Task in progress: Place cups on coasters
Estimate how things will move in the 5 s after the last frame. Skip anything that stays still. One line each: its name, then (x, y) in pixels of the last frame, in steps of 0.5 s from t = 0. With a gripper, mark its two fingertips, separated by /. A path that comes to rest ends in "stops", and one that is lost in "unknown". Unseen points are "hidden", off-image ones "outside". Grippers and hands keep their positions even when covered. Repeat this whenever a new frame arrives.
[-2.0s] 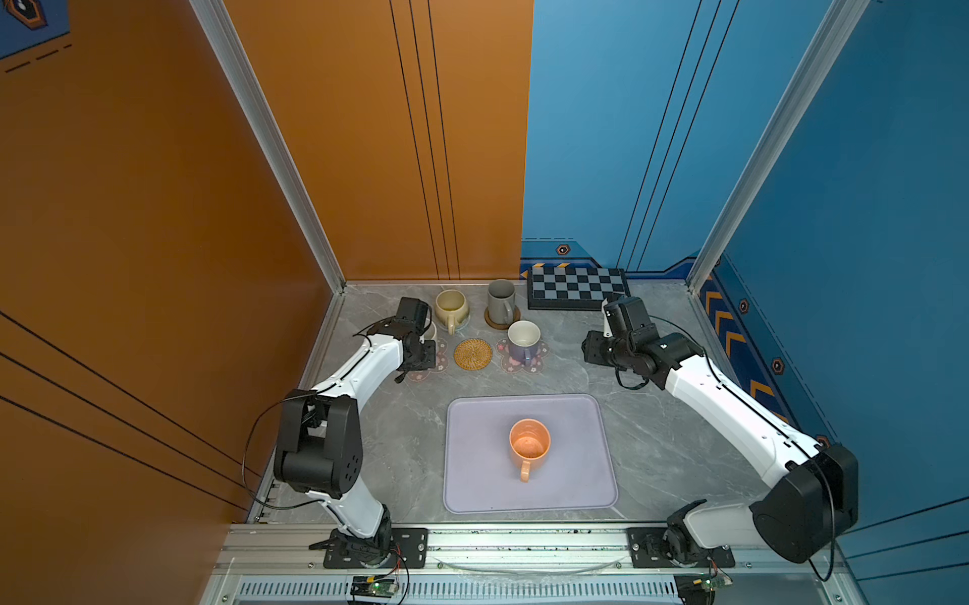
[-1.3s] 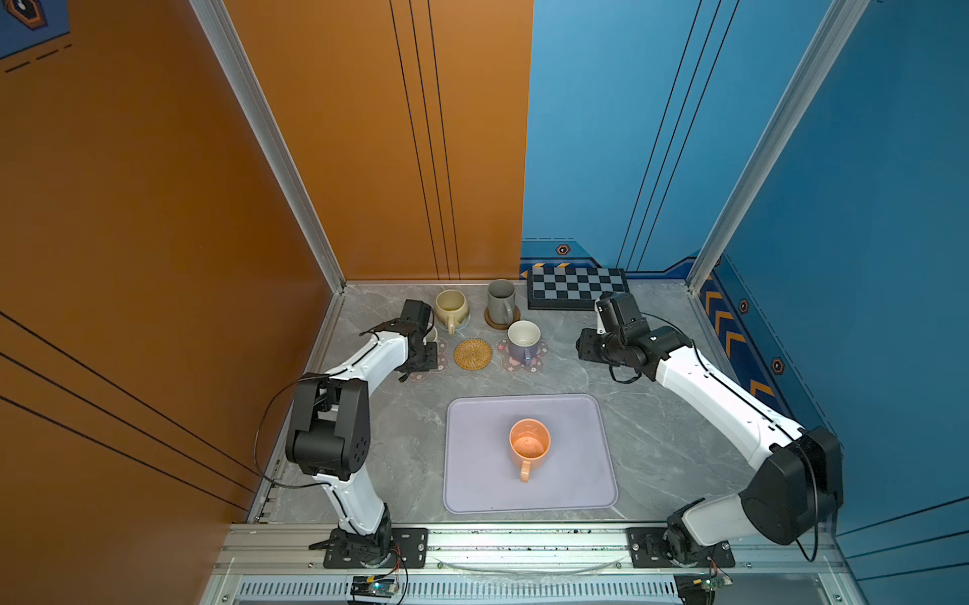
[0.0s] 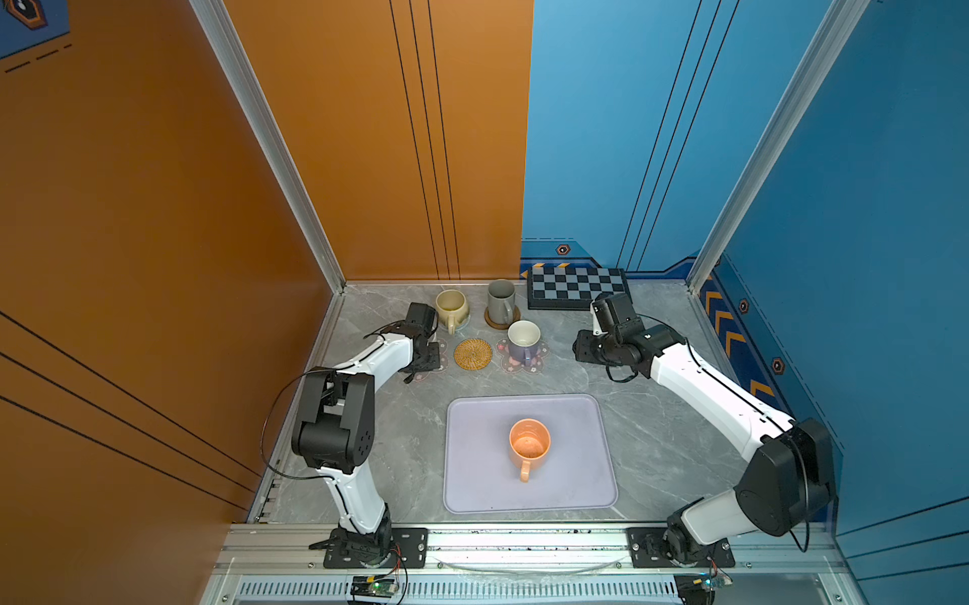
robot's left gripper: (418, 364)/(426, 363) (418, 368)/(428, 367) (416, 367)/(425, 366) (418, 361)/(428, 361) (410, 360)/(422, 359) (404, 380)/(416, 378) (412, 394)/(425, 392) stops
robot's right gripper: (574, 347)/(590, 350) (572, 347)/(589, 349) (576, 350)/(592, 352) (577, 352)/(594, 354) (571, 364)/(588, 365) (562, 385)/(579, 385) (543, 433)/(562, 425) (542, 468)/(561, 460) (517, 491)/(537, 482) (518, 488)/(537, 480) (515, 480)/(534, 473)

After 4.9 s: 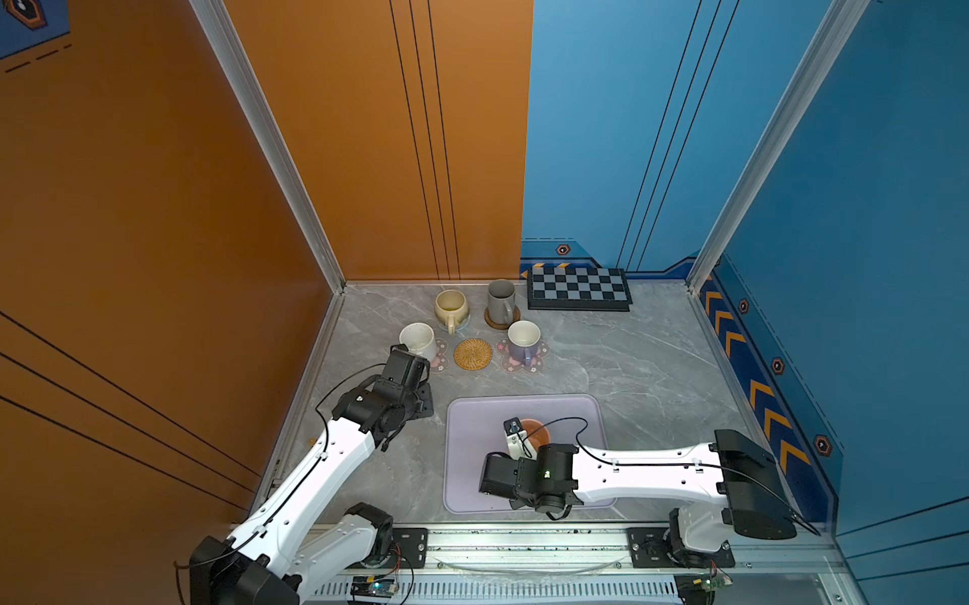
orange mug: (528, 446) (528, 446) (533, 445) (535, 445) (535, 445) (536, 445) (535, 445) (535, 445) (535, 445) (531, 440) (524, 427)
robot's right gripper: (515, 480)/(534, 473) (523, 478)/(542, 471) (536, 474)/(556, 469) (539, 474)/(558, 468) (534, 473)/(550, 467) (537, 478)/(551, 472) (537, 476)/(547, 472) (539, 475)/(547, 473) (539, 475)/(547, 472) (538, 472)/(545, 469) (533, 459)/(539, 456)

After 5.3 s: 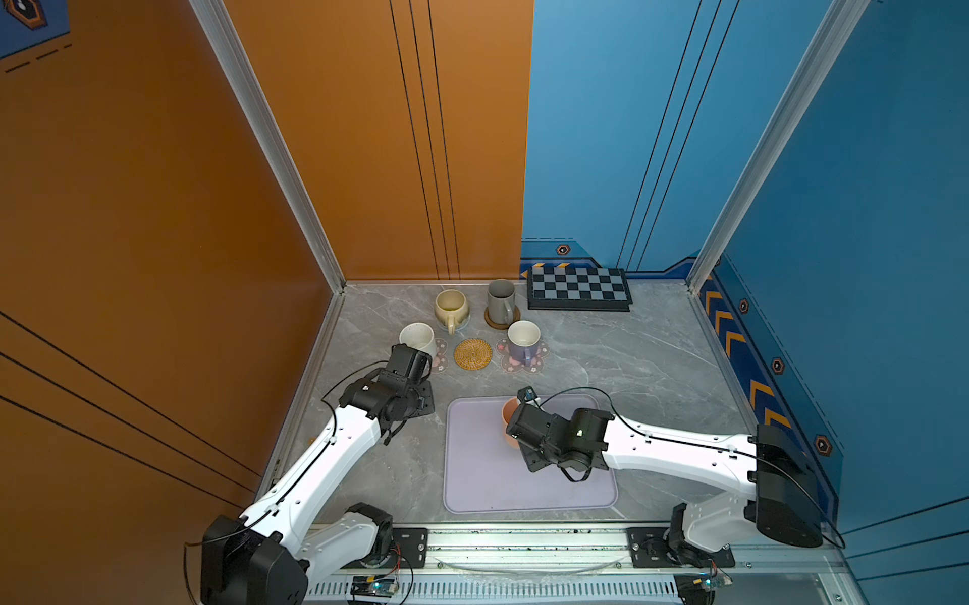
orange mug: (521, 420) (519, 398) (510, 378) (500, 367) (484, 354) (475, 347) stops
robot's left gripper: (410, 402)/(425, 399) (409, 403)/(425, 400) (407, 403)/(422, 399) (401, 402)/(416, 398) (395, 399)/(411, 395) (390, 393)/(405, 389) stops
robot's right gripper: (530, 446)/(537, 443) (529, 420)/(536, 417) (519, 397)/(525, 395) (506, 386)/(513, 383) (490, 367)/(496, 365) (482, 359)/(488, 357) stops

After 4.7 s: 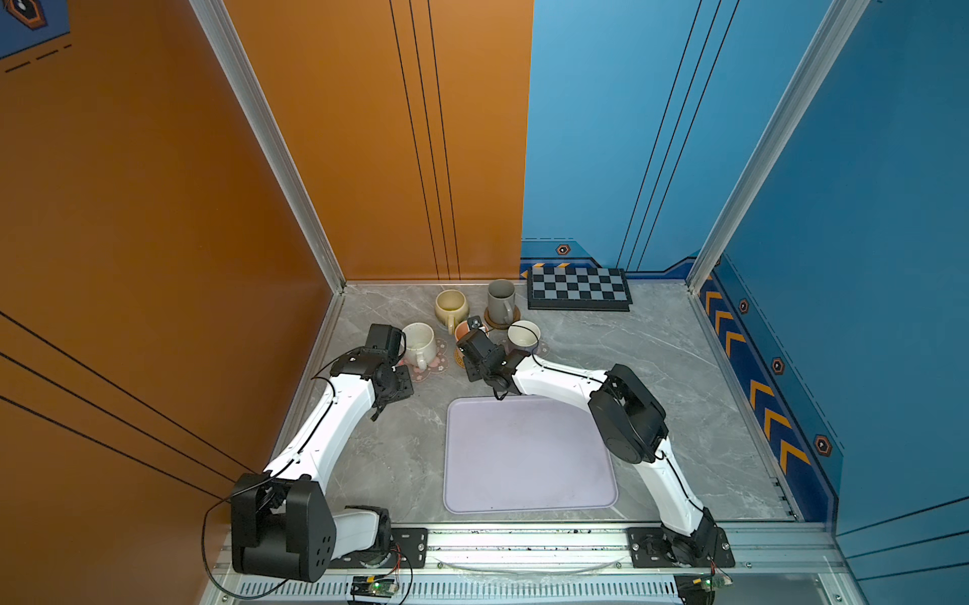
robot's left gripper: (387, 394)/(402, 390) (387, 394)/(402, 390) (388, 394)/(404, 389) (388, 394)/(404, 389) (395, 392)/(414, 388) (389, 369)/(416, 367) (352, 371)/(391, 366) (347, 385)/(385, 378) (355, 376)/(393, 366) (371, 370)/(408, 364) (375, 368)/(412, 364)
robot's right gripper: (476, 356)/(482, 354) (474, 355)/(486, 352) (469, 356)/(485, 352) (493, 349)/(511, 344) (569, 350)/(591, 348) (652, 354)/(680, 364) (654, 356)/(691, 371) (645, 354)/(683, 365) (636, 357)/(673, 365) (628, 365)/(665, 369) (630, 361)/(667, 366)

